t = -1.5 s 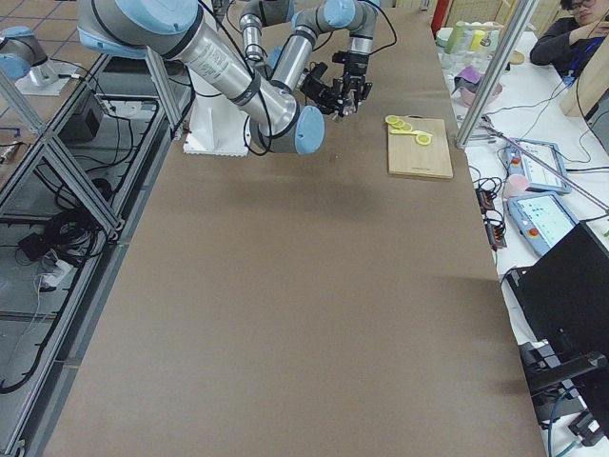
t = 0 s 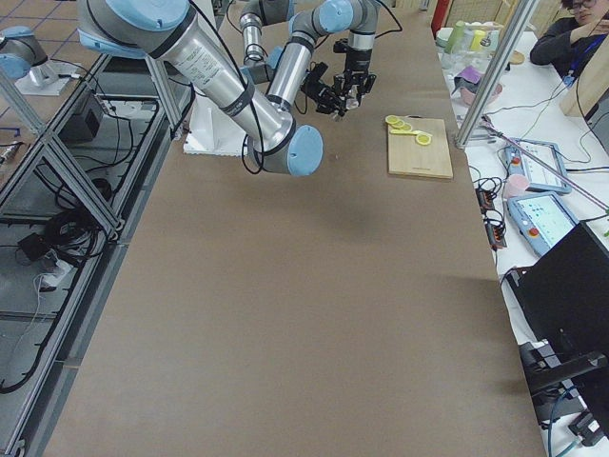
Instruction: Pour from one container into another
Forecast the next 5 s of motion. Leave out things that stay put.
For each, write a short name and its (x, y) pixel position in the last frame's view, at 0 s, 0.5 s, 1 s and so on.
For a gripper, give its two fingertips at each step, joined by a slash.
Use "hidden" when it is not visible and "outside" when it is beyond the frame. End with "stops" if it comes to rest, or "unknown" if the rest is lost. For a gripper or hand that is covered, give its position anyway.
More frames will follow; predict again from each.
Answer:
small clear glass cup: (351, 103) (357, 112) (362, 121) (364, 136) (362, 157) hidden hidden hidden hidden hidden hidden
metal jigger: (339, 109) hidden hidden hidden (348, 64) (349, 63) (349, 63) (348, 61) (348, 60) stops
robot's left gripper: (347, 112)/(345, 115) (348, 103)/(345, 106) (350, 89)/(348, 93) (355, 79)/(353, 82) (354, 70)/(352, 73) (352, 64)/(351, 68) (354, 67)/(353, 70) (355, 66)/(354, 69) (352, 63)/(351, 65) (349, 64)/(348, 66) (347, 63)/(347, 66)
robot's right gripper: (345, 108)/(357, 106) (350, 113)/(363, 111) (357, 124)/(370, 120) (354, 142)/(368, 137) (352, 160)/(367, 156) (352, 180)/(367, 177) (351, 197)/(365, 194) (345, 204)/(359, 200) (342, 216)/(355, 212) (346, 218)/(359, 215) (338, 210)/(351, 208)

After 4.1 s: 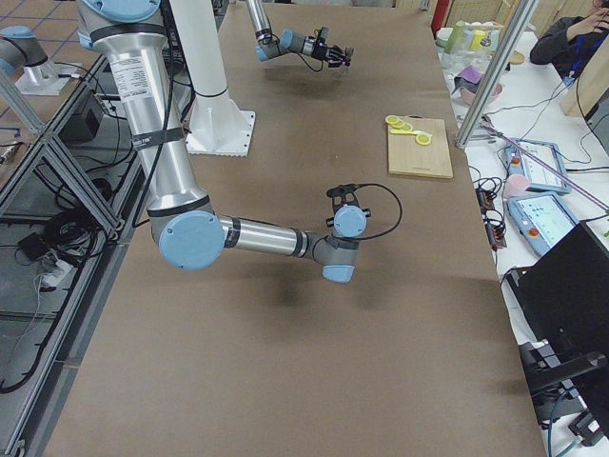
metal jigger: (347, 60) (346, 61) (342, 62) (339, 64) (336, 66) stops
robot's left gripper: (351, 63)/(350, 65) (348, 63)/(348, 66) (346, 63)/(346, 66) (343, 64)/(344, 66) (341, 67)/(341, 70) (338, 69)/(338, 72) (334, 67)/(335, 75) (322, 60)/(321, 70) (308, 43)/(303, 53) (311, 28)/(306, 36) (315, 25)/(309, 33)
robot's right gripper: (342, 218)/(355, 215) (345, 215)/(358, 212) (335, 209)/(348, 206) (324, 206)/(337, 205) (326, 204)/(339, 203) (320, 198)/(332, 197) (315, 199)/(327, 198) (312, 201)/(324, 200) (311, 201)/(327, 200) (312, 201)/(335, 199) (309, 193)/(333, 191)

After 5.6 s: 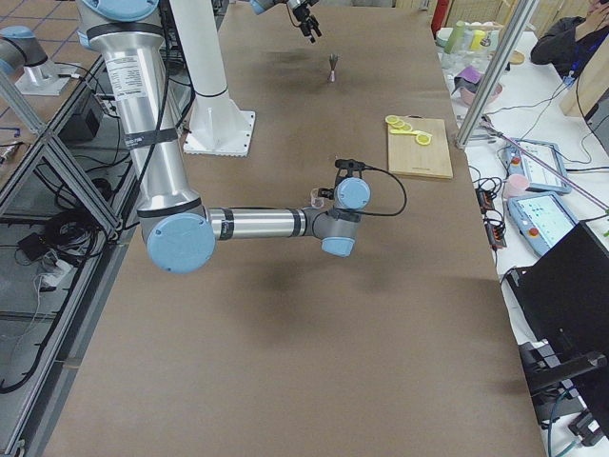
robot's left gripper: (320, 38)/(314, 44) (327, 37)/(324, 43) (334, 24)/(332, 31) (344, 1)/(338, 8) outside outside stops
robot's right gripper: (329, 195)/(355, 198) (372, 204)/(398, 215) (395, 220)/(419, 239) (400, 236)/(423, 257) (391, 251)/(408, 277) (360, 297)/(368, 330) (355, 301)/(358, 336) (358, 296)/(356, 330) stops

